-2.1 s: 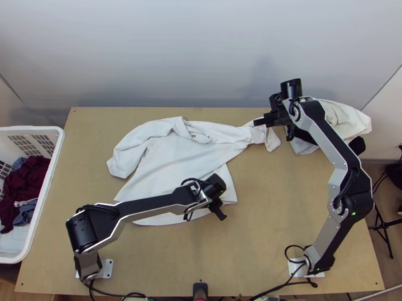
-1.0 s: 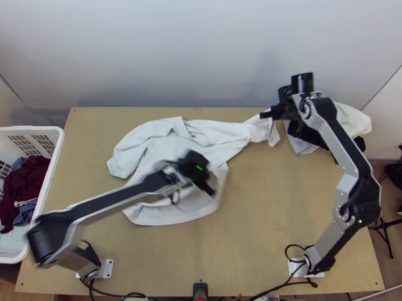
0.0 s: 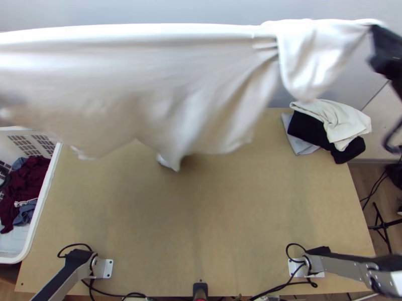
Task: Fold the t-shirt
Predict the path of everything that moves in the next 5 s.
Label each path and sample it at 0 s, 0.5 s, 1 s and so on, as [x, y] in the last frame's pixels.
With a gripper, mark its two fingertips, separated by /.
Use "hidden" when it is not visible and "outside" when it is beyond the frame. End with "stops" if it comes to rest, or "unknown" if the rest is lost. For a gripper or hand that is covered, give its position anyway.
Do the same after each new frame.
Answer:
white t-shirt: [177, 85] [186, 107] [195, 129] [201, 135] [201, 175] [201, 185] [201, 163] [196, 161] [195, 158] [194, 161] [194, 164]
robot's left gripper: outside outside outside outside outside outside [13, 97]/[13, 97] [84, 84]/[84, 84] [108, 77]/[108, 77] [116, 87]/[116, 87] [118, 95]/[118, 95]
robot's right gripper: [376, 19]/[376, 19] outside outside outside outside outside [395, 104]/[395, 104] [309, 89]/[309, 89] [286, 73]/[286, 73] [274, 86]/[274, 86] [268, 101]/[268, 101]

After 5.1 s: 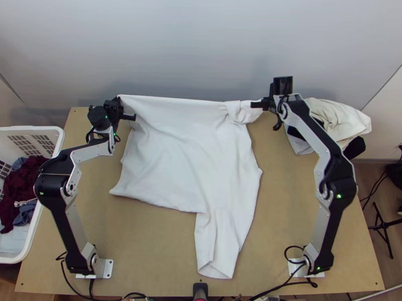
white t-shirt: [194, 165] [194, 169] [194, 176] [194, 180] stops
robot's left gripper: [118, 95]/[118, 95] [119, 100]/[119, 100] [126, 112]/[126, 112] [126, 132]/[126, 132] [105, 132]/[123, 142] [78, 138]/[98, 149] [98, 173]/[114, 184] [107, 178]/[123, 189] [108, 187]/[123, 197] [113, 191]/[127, 200] [119, 192]/[119, 192]
robot's right gripper: [269, 101]/[269, 101] [266, 109]/[266, 109] [263, 146]/[263, 146] [256, 176]/[256, 176] [247, 167]/[266, 166] [251, 193]/[269, 187] [255, 241]/[268, 230] [247, 259]/[258, 244] [243, 265]/[255, 248] [241, 264]/[253, 248] [239, 266]/[251, 250]

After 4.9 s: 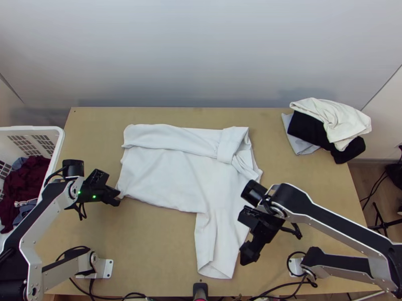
white t-shirt: [195, 181] [195, 181] [195, 181] [195, 181] [193, 176] [192, 172] [192, 164] [191, 155] stops
robot's left gripper: [119, 193]/[120, 193] [118, 190]/[118, 190] [118, 190]/[118, 190] [117, 188]/[117, 188] [117, 188]/[117, 188] [113, 177]/[113, 177] [106, 154]/[106, 154] [105, 127]/[105, 127] [118, 119]/[118, 119] [119, 129]/[119, 129] [122, 129]/[122, 129]
robot's right gripper: [240, 265]/[251, 249] [227, 270]/[240, 254] [229, 275]/[243, 259] [226, 272]/[239, 259] [226, 265]/[227, 265] [224, 233]/[224, 233] [240, 166]/[240, 166] [257, 129]/[257, 129] [253, 116]/[253, 116] [255, 123]/[255, 123] [252, 118]/[252, 118]

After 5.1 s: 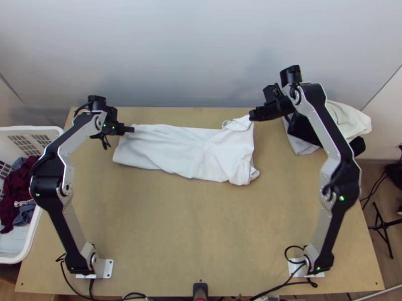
white t-shirt: [190, 153] [188, 154] [188, 154] [188, 154] [188, 154] [190, 154] [194, 154] [200, 152] [206, 151] [215, 154] [222, 157]
robot's left gripper: [124, 130]/[124, 130] [128, 131]/[130, 132] [118, 138]/[134, 137] [118, 142]/[131, 135] [128, 143]/[139, 136] [123, 142]/[136, 137] [153, 148]/[157, 146] [160, 126]/[162, 125] [186, 128]/[188, 128] [222, 142]/[224, 144] [229, 127]/[248, 133]
robot's right gripper: [250, 119]/[250, 119] [240, 156]/[240, 156] [232, 180]/[246, 173] [244, 160]/[261, 154] [243, 160]/[261, 154] [239, 163]/[257, 157] [241, 169]/[259, 164] [242, 178]/[260, 174] [247, 183]/[265, 179] [259, 183]/[278, 182] [262, 189]/[280, 189]

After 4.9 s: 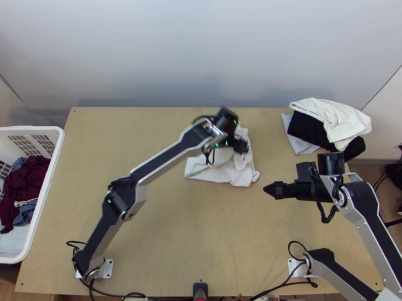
white t-shirt: [222, 157] [222, 157] [222, 156] [224, 157] [229, 157] [230, 156] [230, 156] [230, 156] [224, 151] [239, 135] [260, 117]
robot's left gripper: [229, 134]/[245, 142] [218, 125]/[233, 126] [202, 141]/[202, 141] [220, 152]/[220, 152] [241, 152]/[241, 152] [255, 161]/[255, 161] [232, 136]/[233, 136] [181, 112]/[195, 114] [153, 110]/[168, 112] [139, 121]/[153, 122] [134, 130]/[148, 130]
robot's right gripper: [262, 188]/[281, 188] [259, 186]/[277, 186] [260, 184]/[278, 185] [264, 185]/[282, 187] [266, 186]/[283, 189] [266, 186]/[283, 190] [264, 183]/[279, 190] [248, 167]/[261, 176] [237, 161]/[251, 169] [240, 160]/[242, 161] [248, 124]/[251, 125]

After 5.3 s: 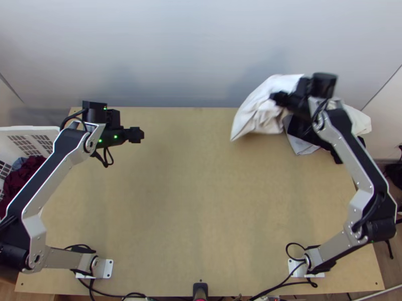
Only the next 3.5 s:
white t-shirt: [272, 107] [309, 89] [344, 77] [337, 105] [335, 117] stops
robot's left gripper: [130, 133]/[144, 133] [125, 136]/[139, 135] [127, 142]/[140, 141] [128, 150]/[142, 150] [128, 155]/[142, 154] [126, 158]/[139, 158] [112, 159]/[128, 158] [100, 167]/[120, 168]
robot's right gripper: [271, 94]/[274, 95] [330, 58]/[332, 59] [357, 57]/[360, 59] [355, 109]/[357, 110] [337, 140]/[340, 141] [339, 131]/[360, 139] [313, 151]/[338, 156] [281, 177]/[305, 170]

